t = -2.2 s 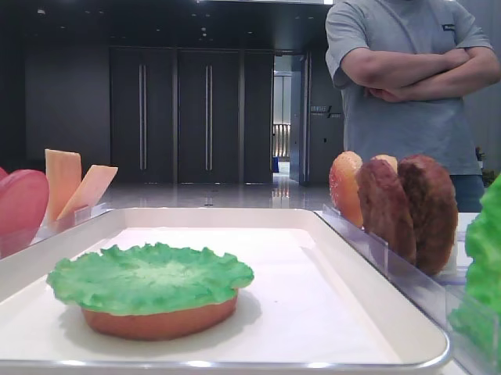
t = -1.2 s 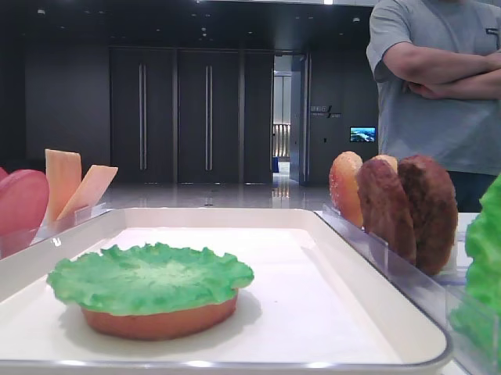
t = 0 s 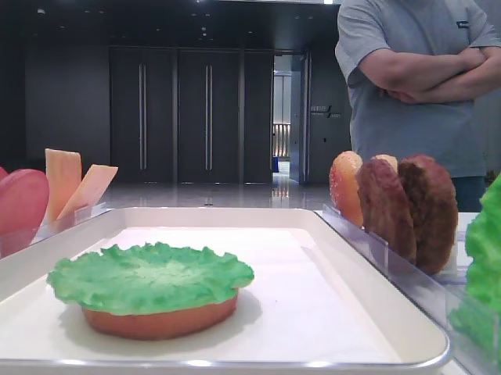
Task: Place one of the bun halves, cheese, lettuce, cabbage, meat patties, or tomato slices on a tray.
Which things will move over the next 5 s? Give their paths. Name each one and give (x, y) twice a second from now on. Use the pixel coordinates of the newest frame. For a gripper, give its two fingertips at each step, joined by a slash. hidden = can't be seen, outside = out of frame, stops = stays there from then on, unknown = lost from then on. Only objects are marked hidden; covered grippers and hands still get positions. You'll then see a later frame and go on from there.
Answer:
red tomato slice: (16, 214) (16, 214) (16, 214) (16, 214) (16, 214) (16, 214) (16, 214) (16, 214) (15, 214) (11, 205) (31, 166)
black robot gripper: outside outside outside outside (21, 130)/(0, 128) (50, 140)/(0, 139) (70, 170)/(0, 168) (54, 197)/(0, 192) (31, 208)/(0, 201) (13, 196)/(0, 191) (35, 154)/(21, 151)

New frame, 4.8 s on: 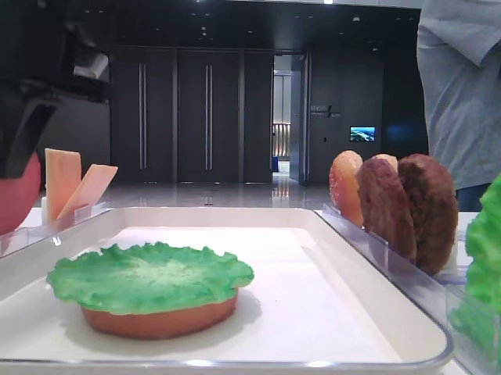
red tomato slice: (8, 188) (80, 124) (120, 160) (160, 197) (171, 209) (174, 215) (177, 220) (175, 223) (172, 225) (164, 230) (151, 245)
black robot gripper: (10, 177)/(0, 173) (88, 110)/(66, 108) (124, 142)/(101, 144) (161, 173)/(135, 179) (171, 185)/(145, 191) (173, 191)/(147, 197) (176, 197)/(150, 202) (175, 201)/(149, 206) (171, 204)/(145, 210) (164, 210)/(136, 219) (154, 201)/(109, 224)

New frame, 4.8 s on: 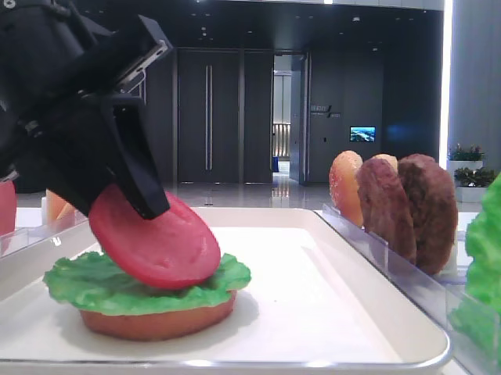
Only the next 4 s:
red tomato slice: (155, 236) (143, 263) (140, 269) stops
black robot gripper: (158, 214)/(125, 230) (146, 174)/(74, 209) outside outside outside outside outside outside outside

